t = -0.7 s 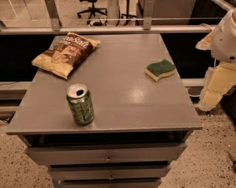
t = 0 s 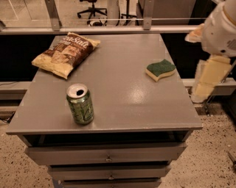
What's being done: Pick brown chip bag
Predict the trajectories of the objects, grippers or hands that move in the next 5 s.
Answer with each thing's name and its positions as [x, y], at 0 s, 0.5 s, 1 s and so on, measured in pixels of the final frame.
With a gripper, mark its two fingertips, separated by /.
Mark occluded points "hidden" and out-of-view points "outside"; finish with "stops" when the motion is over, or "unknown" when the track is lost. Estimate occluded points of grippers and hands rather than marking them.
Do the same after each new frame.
brown chip bag: [66, 55] [66, 55] [66, 55] [66, 55] [66, 55] [66, 55] [66, 55] [66, 55] [64, 52] [63, 49] [62, 47]
robot gripper: [196, 101]/[186, 39] [178, 83]/[164, 20] [160, 64]/[142, 2] [149, 68]/[130, 7] [119, 73]/[100, 21] [98, 75]/[83, 25] [82, 77]/[73, 30] [70, 78]/[69, 35] [65, 75]/[69, 39] [63, 69]/[69, 44] [64, 63]/[67, 47]

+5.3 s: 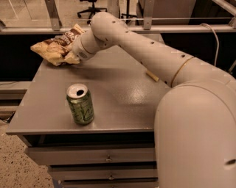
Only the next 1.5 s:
brown chip bag: [62, 47] [64, 41] [65, 35] [66, 31]
robot gripper: [65, 59]/[67, 48] [69, 48]/[70, 38] [72, 37]/[73, 27] [74, 29]/[76, 19]

